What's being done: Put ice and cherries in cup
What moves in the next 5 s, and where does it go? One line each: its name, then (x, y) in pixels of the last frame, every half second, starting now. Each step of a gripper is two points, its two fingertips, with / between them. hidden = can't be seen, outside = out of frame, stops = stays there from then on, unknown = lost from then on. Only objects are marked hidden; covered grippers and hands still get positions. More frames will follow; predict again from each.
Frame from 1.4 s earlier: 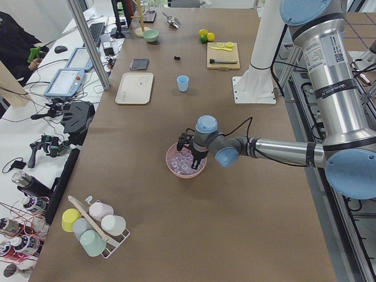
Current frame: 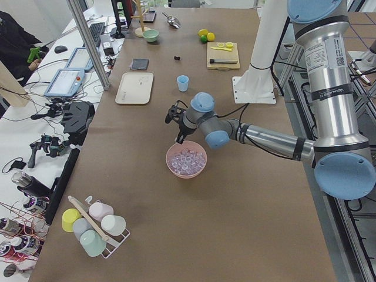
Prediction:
clear ice cube: (179, 143) (177, 114) (175, 85) (176, 71) (180, 76) (183, 80) hidden hidden hidden hidden hidden
robot's left gripper: (177, 141)/(179, 136) (163, 96)/(165, 92) (172, 69)/(174, 66) (176, 71)/(177, 68) (181, 75)/(182, 72) (182, 80)/(183, 77) (183, 79)/(184, 76) (183, 78)/(185, 74) (182, 78)/(186, 68) (168, 79)/(172, 69) (157, 84)/(162, 73)
robot's right gripper: (170, 8)/(170, 3) (171, 8)/(171, 4) (171, 9)/(171, 5) (171, 9)/(171, 5) (171, 9)/(171, 5) (170, 9)/(170, 5) (170, 9)/(170, 4) (170, 9)/(170, 4) (170, 9)/(170, 4) (169, 16)/(169, 10) (172, 31)/(171, 25)

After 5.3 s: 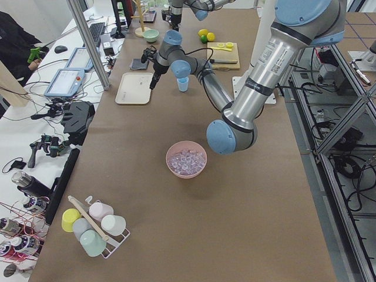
robot's left gripper: (152, 89)/(157, 78) (149, 92)/(154, 81) (149, 91)/(154, 81) (149, 91)/(154, 80) (149, 90)/(155, 80) (150, 89)/(155, 79) (150, 89)/(155, 79) (150, 90)/(155, 79) (149, 92)/(155, 81) (150, 95)/(155, 85) (150, 97)/(155, 86)
robot's right gripper: (176, 41)/(174, 35) (176, 55)/(174, 49) (175, 58)/(174, 52) (177, 59)/(176, 54) (177, 60)/(176, 56) (177, 59)/(177, 58) (175, 52)/(175, 52) (173, 49)/(173, 49) (175, 56)/(175, 56) (183, 67)/(183, 66) (186, 71)/(186, 71)

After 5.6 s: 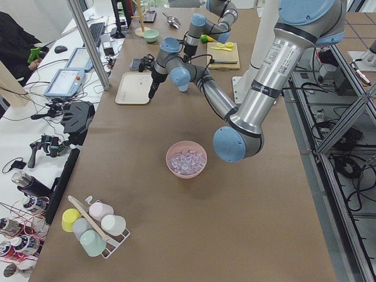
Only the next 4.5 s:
robot's left gripper: (150, 98)/(155, 87) (150, 98)/(155, 87) (151, 98)/(156, 87) (149, 98)/(154, 87) (141, 104)/(146, 94) (133, 124)/(139, 113) (125, 151)/(135, 137) (138, 186)/(147, 168) (143, 199)/(150, 179) (148, 204)/(154, 182)
robot's right gripper: (184, 74)/(184, 73) (183, 74)/(183, 73) (181, 75)/(181, 74) (180, 72)/(179, 66) (173, 52)/(173, 45) (170, 31)/(169, 24) (176, 11)/(175, 4) (187, 3)/outside (191, 4)/outside (190, 3)/outside

